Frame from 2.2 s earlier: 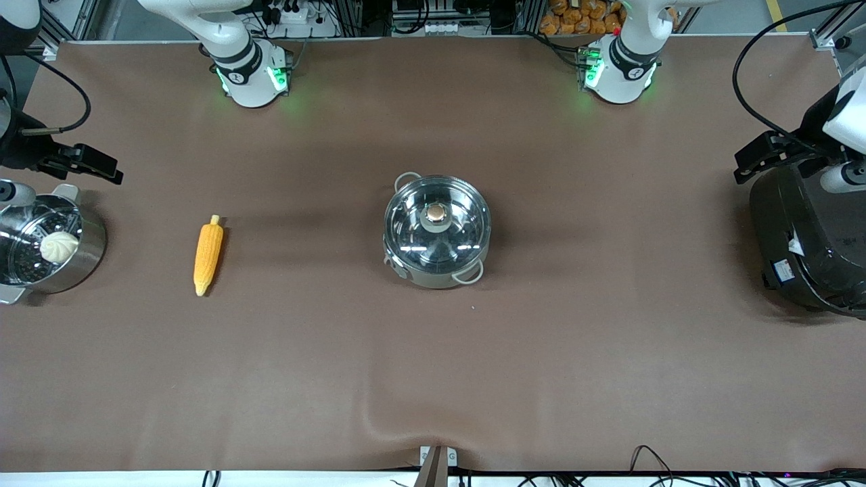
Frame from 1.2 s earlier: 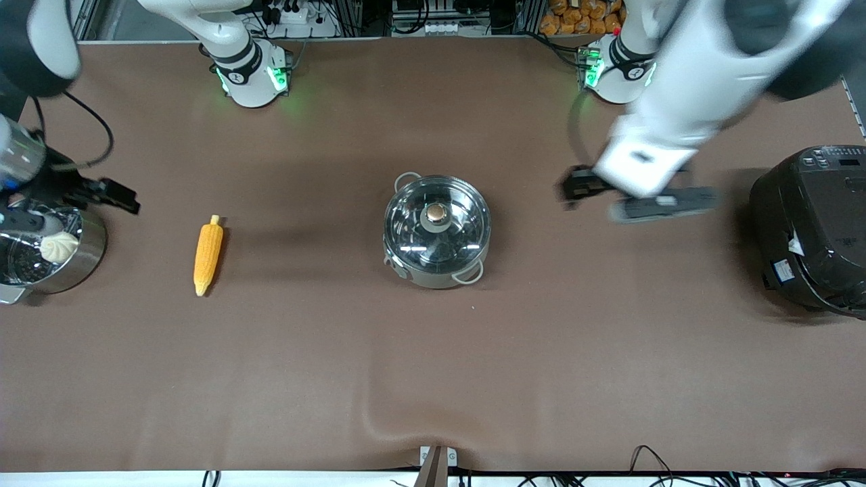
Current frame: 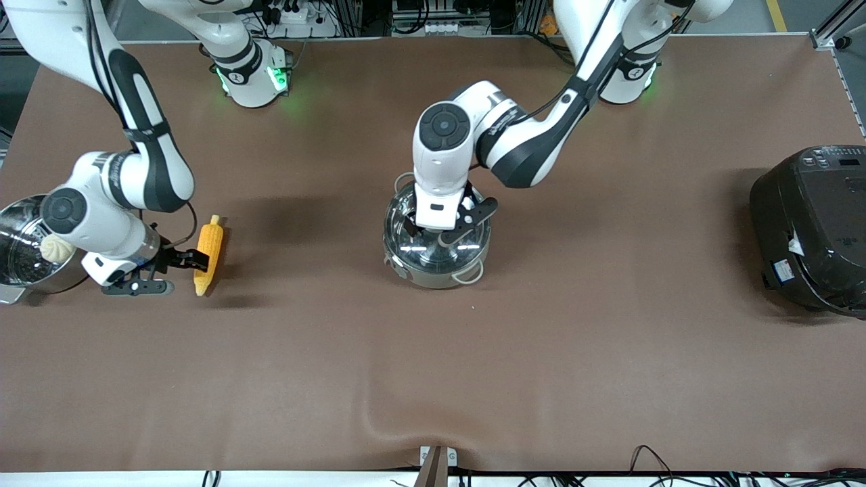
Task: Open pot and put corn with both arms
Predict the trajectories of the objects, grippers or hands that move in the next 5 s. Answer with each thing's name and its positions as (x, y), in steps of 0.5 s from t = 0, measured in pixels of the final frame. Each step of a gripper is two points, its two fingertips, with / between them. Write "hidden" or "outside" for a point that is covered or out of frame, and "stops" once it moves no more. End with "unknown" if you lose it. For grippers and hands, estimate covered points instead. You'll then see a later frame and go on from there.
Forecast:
yellow corn cob: (207, 256) (207, 256) (207, 256) (208, 257) (207, 254) (206, 248) (273, 224) (355, 214) (414, 219) (429, 224) (432, 227)
glass pot lid with knob: (437, 223) (437, 223) (437, 223) (437, 223) (491, 226) (581, 231) (652, 236) (670, 241) (672, 251) (666, 257) (654, 258)
robot's left gripper: (421, 231)/(452, 207) (419, 230)/(450, 208) (426, 225)/(448, 209) (429, 223)/(446, 211) (458, 227)/(475, 213) (579, 230)/(602, 219) (652, 237)/(675, 229) (671, 246)/(692, 240) (672, 252)/(693, 246) (668, 260)/(688, 255) (653, 258)/(671, 255)
robot's right gripper: (166, 269)/(203, 268) (183, 267)/(218, 265) (188, 260)/(220, 257) (207, 258)/(221, 257) (189, 264)/(205, 263) (201, 252)/(216, 252) (271, 224)/(287, 227) (354, 213)/(369, 217) (410, 219)/(423, 225) (420, 224)/(432, 229) (420, 221)/(444, 234)

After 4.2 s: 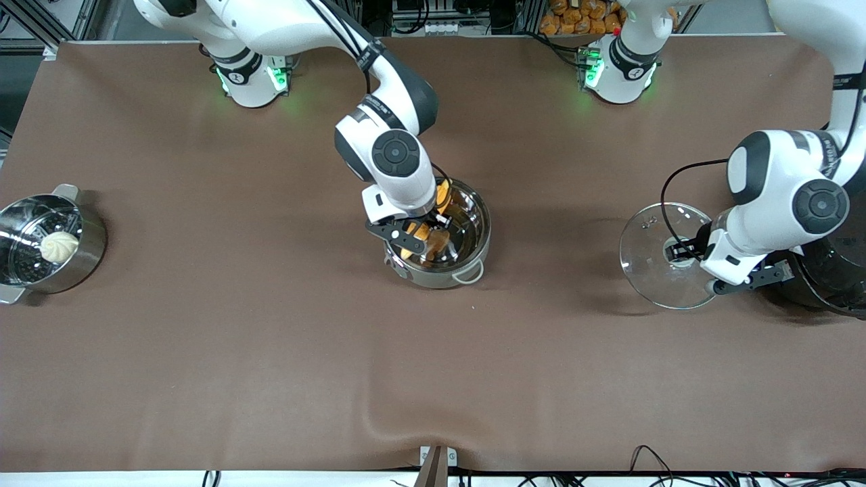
glass pot lid with knob: (674, 256) (662, 257) (650, 258) (638, 260) stops
robot's left gripper: (671, 257)/(692, 252) (663, 260)/(682, 256) (650, 258)/(669, 255) (634, 258)/(653, 255) (610, 266)/(646, 264) (627, 263)/(669, 262) (650, 252)/(698, 249) (676, 233)/(729, 228) (693, 213)/(747, 206) (692, 198)/(745, 192) (694, 190)/(749, 185)
robot's right gripper: (419, 220)/(431, 226) (422, 224)/(437, 230) (415, 220)/(446, 238) (349, 231)/(384, 255) (136, 215)/(182, 226) (69, 206)/(119, 209) (59, 202)/(109, 205) (61, 200)/(111, 203) stops

